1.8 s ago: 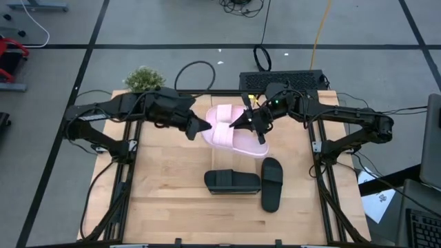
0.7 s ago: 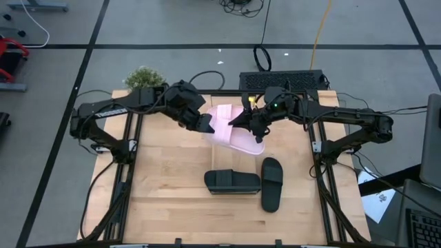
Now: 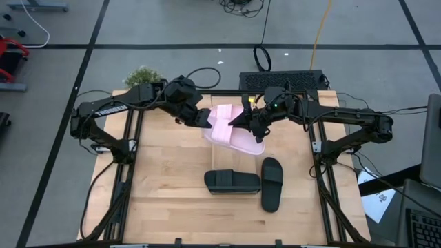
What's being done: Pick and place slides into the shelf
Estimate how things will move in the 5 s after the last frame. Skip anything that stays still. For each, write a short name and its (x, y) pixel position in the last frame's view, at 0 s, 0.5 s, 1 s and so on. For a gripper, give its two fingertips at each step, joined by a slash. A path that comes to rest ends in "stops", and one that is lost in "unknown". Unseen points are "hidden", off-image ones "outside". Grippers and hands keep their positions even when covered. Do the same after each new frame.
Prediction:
pink slide sandal: (233, 137) (233, 139) (232, 140) (227, 137) (229, 137) (229, 133) (229, 128) (235, 130) (238, 133) (231, 137) (228, 135)
robot's left gripper: (209, 126)/(211, 127) (213, 131)/(215, 131) (216, 128)/(218, 128) (218, 124)/(219, 124) (219, 127)/(221, 127) (222, 124)/(222, 124) (220, 121)/(220, 121) (220, 118)/(220, 118) (232, 127)/(232, 127) (225, 133)/(225, 133) (221, 132)/(221, 132)
robot's right gripper: (230, 124)/(230, 124) (229, 126)/(229, 126) (229, 125)/(229, 125) (228, 124)/(228, 124) (228, 123)/(228, 123) (228, 119)/(228, 119) (232, 117)/(231, 113) (250, 110)/(250, 103) (272, 98)/(275, 91) (269, 103)/(272, 95) (266, 104)/(268, 96)

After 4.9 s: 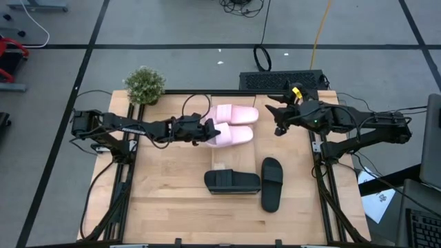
robot's right gripper: (266, 104)/(269, 97) (265, 102)/(268, 94) (262, 103)/(265, 95) (257, 106)/(260, 98) stops

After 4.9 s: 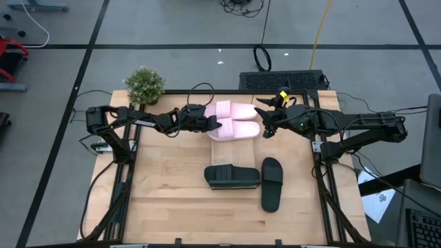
robot's left gripper: (220, 125)/(222, 124) (219, 126)/(220, 125) (219, 125)/(221, 125) (213, 124)/(215, 124) (204, 120)/(206, 119) (198, 121)/(200, 121) (199, 128)/(201, 128) stops
robot's right gripper: (255, 107)/(258, 99) (255, 107)/(258, 99) (255, 107)/(258, 99) (256, 107)/(258, 99) (263, 114)/(265, 107) (280, 159)/(278, 151) (282, 175)/(279, 168) (280, 174)/(277, 168) (277, 172)/(274, 167) (276, 175)/(273, 168) (276, 183)/(274, 176)

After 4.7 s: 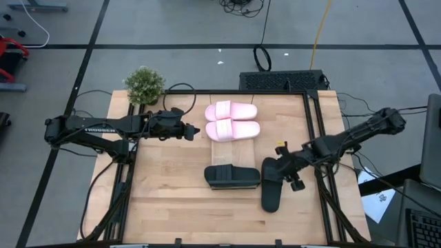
black slide sandal: (271, 185) (271, 185) (271, 184) (271, 183) (271, 180) (271, 180) (270, 177) (275, 174) (279, 162) (269, 151) (252, 152)
robot's right gripper: (278, 180)/(275, 173) (275, 186)/(273, 179) (273, 187)/(271, 180) (270, 182)/(268, 175) (268, 176)/(267, 170) (270, 175)/(269, 169) (269, 171)/(268, 166) (270, 164)/(270, 163) (276, 149)/(276, 149) (262, 141)/(262, 141) (244, 147)/(244, 147)

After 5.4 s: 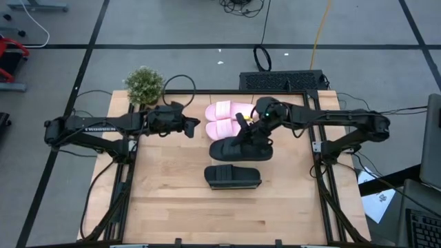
black slide sandal: (241, 149) (233, 146) (228, 146) (229, 153) (231, 154) (231, 152) (230, 151) (229, 150) (229, 148) stops
robot's left gripper: (199, 120)/(201, 122) (192, 109)/(194, 111) (185, 100)/(187, 102) stops
robot's right gripper: (232, 145)/(232, 145) (223, 141)/(223, 141) (219, 143)/(219, 143) (219, 149)/(219, 149) (220, 150)/(220, 150) (220, 149)/(220, 149) (220, 147)/(220, 147) (219, 147)/(219, 147) (219, 144)/(219, 144) (223, 145)/(223, 145) (223, 145)/(223, 145)

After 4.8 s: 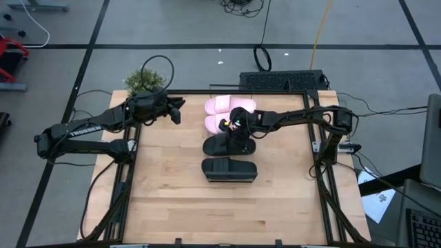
robot's left gripper: (183, 98)/(186, 100) (183, 98)/(186, 100) (183, 98)/(186, 100) (184, 99)/(186, 101) (185, 101)/(187, 103) (185, 101)/(187, 103) (185, 101)/(187, 103) (185, 101)/(187, 103) (186, 102)/(188, 104) (190, 112)/(192, 114) (192, 125)/(193, 126)
robot's right gripper: (223, 145)/(223, 145) (224, 146)/(222, 143) (226, 145)/(222, 140) (228, 144)/(223, 139) (229, 144)/(224, 140) (228, 143)/(224, 138) (229, 141)/(225, 137) (235, 143)/(230, 139) (240, 139)/(236, 134) (259, 152)/(256, 145) (259, 155)/(257, 148)

